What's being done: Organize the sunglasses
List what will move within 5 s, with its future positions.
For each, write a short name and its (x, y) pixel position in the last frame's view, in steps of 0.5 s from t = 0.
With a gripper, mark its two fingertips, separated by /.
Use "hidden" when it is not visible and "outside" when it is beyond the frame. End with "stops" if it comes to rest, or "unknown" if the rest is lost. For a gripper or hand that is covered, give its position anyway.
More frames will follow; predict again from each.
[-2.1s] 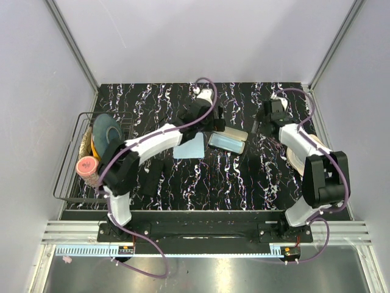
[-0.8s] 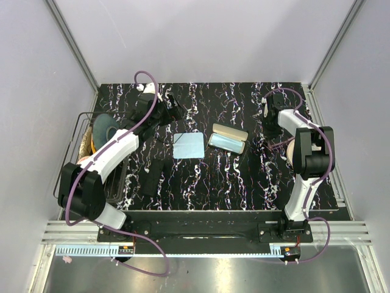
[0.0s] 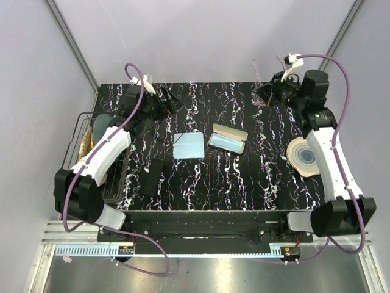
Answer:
pink sunglasses with purple lenses: (261, 95) (242, 102) (229, 108) (215, 115) (209, 115) (208, 115) (206, 120) (205, 119) (202, 118) (202, 120) (200, 121)
left gripper: (183, 106)/(166, 88) (193, 108)/(176, 91) (200, 116)/(188, 101) (206, 123)/(201, 110) (208, 123)/(206, 112) (208, 119)/(206, 110) (208, 124)/(205, 117) (207, 124)/(205, 118) (204, 121)/(203, 116) stops
right gripper: (255, 91)/(257, 94) (236, 101)/(238, 105) (224, 110)/(225, 114) (212, 119)/(213, 123) (206, 122)/(207, 125) (205, 119)/(207, 122) (202, 115)/(203, 119) (208, 110)/(210, 114) (215, 110)/(216, 114) (205, 120)/(206, 123) (207, 111)/(208, 115)

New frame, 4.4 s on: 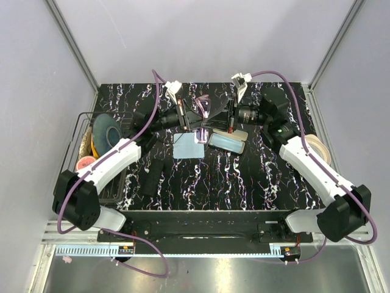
pink sunglasses with purple lenses: (202, 120) (201, 121) (200, 122) (199, 123) (199, 123) (197, 123) (197, 122) (196, 122) (197, 116) (195, 117) (194, 119)
left gripper: (204, 123)/(203, 118) (202, 123)/(201, 118) (202, 124)/(200, 119) (201, 125)/(200, 119) (200, 125)/(199, 120) (199, 125)/(197, 120) (199, 125)/(197, 120) (206, 127)/(194, 117) (189, 125)/(186, 119) (181, 122)/(183, 115) (181, 124)/(184, 116)
right gripper: (204, 122)/(205, 125) (208, 111)/(209, 116) (204, 108)/(206, 113) (202, 107)/(204, 110) (205, 109)/(206, 114) (207, 109)/(208, 114) (205, 110)/(206, 114) (203, 109)/(204, 112) (206, 105)/(208, 108) (205, 106)/(206, 109) (203, 107)/(204, 111)

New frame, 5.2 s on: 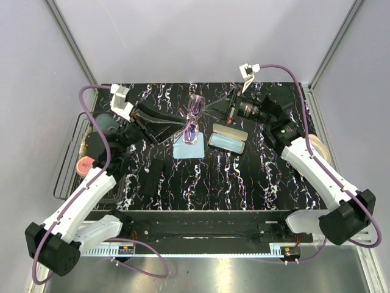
pink sunglasses with purple lenses: (193, 120) (193, 121) (195, 123) (200, 127) (204, 130) (203, 130) (202, 130) stops
left gripper: (183, 127)/(186, 120) (199, 134)/(200, 129) (203, 133)/(203, 127) (202, 130)/(198, 122) (204, 133)/(203, 131) (207, 137)/(206, 135) (198, 135)/(198, 131) (194, 132)/(194, 129) (199, 132)/(199, 130) stops
right gripper: (202, 108)/(204, 111) (202, 110)/(203, 113) (203, 112)/(204, 114) (207, 117)/(209, 119) (211, 119)/(212, 121) (210, 119)/(211, 121) (209, 119)/(210, 121) stops

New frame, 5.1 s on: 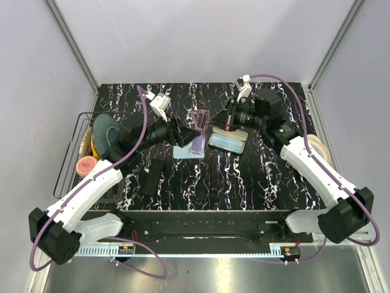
pink sunglasses with purple lenses: (199, 131) (200, 131) (201, 132) (202, 132) (203, 133) (204, 134) (202, 141) (201, 137) (199, 129) stops
left gripper: (200, 134)/(200, 132) (200, 140)/(200, 137) (200, 146)/(199, 142) (200, 152)/(199, 148) (200, 149)/(199, 145) (198, 145)/(197, 142) (192, 129)/(192, 125) (183, 130)/(183, 128) (191, 141)/(190, 137) (197, 141)/(195, 137) (201, 134)/(199, 130)

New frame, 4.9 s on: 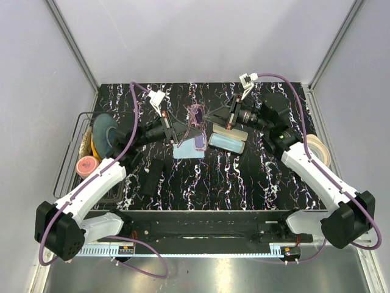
pink sunglasses with purple lenses: (198, 128) (197, 127) (197, 128) (196, 129) (195, 132) (199, 131) (215, 135) (231, 141) (236, 144) (236, 146) (237, 148)
open glasses case with blue lining: (228, 139) (228, 139) (228, 139) (228, 139) (228, 139) (228, 139) (228, 139) (228, 139) (228, 139) (229, 140) (236, 146)
left gripper: (202, 134)/(200, 130) (191, 134)/(190, 131) (176, 128)/(176, 125) (190, 126)/(191, 121) (202, 131)/(203, 126) (199, 133)/(195, 124) (196, 131)/(196, 123) (199, 127)/(205, 124) (205, 130)/(210, 127) (208, 137)/(213, 134) (213, 151)/(218, 148)
right gripper: (204, 115)/(205, 118) (204, 115)/(205, 118) (204, 115)/(205, 118) (203, 117)/(204, 120) (201, 118)/(202, 121) (205, 119)/(206, 121) (222, 124)/(224, 127) (240, 132)/(241, 134) (244, 135)/(245, 138) (244, 137)/(246, 139) (245, 140)/(247, 142)

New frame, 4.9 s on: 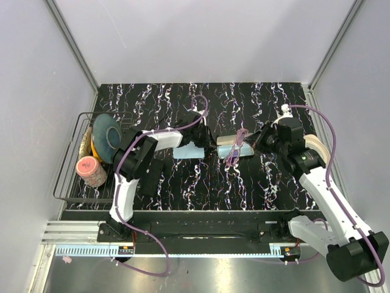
pink sunglasses with purple lenses: (236, 148) (244, 152) (247, 154) (247, 153) (249, 153) (257, 151) (257, 151) (255, 153) (254, 152) stops
open glasses case with blue lining: (235, 146) (240, 148) (242, 148) (242, 148) (244, 149) (249, 151) stops
left gripper: (212, 150)/(217, 146) (218, 159)/(225, 157) (218, 160)/(225, 157) (216, 155)/(222, 151) (224, 154)/(230, 151) (226, 159)/(233, 156) (208, 161)/(215, 159) (204, 162)/(210, 159) stops
right gripper: (244, 139)/(246, 141) (252, 143)/(254, 146) (255, 144)/(257, 147) (254, 143)/(256, 145) (255, 142)/(258, 145) (261, 137)/(264, 139) (261, 138)/(264, 140) (259, 140)/(263, 141) (258, 139)/(262, 141) (255, 139)/(261, 141) (252, 139)/(260, 142)

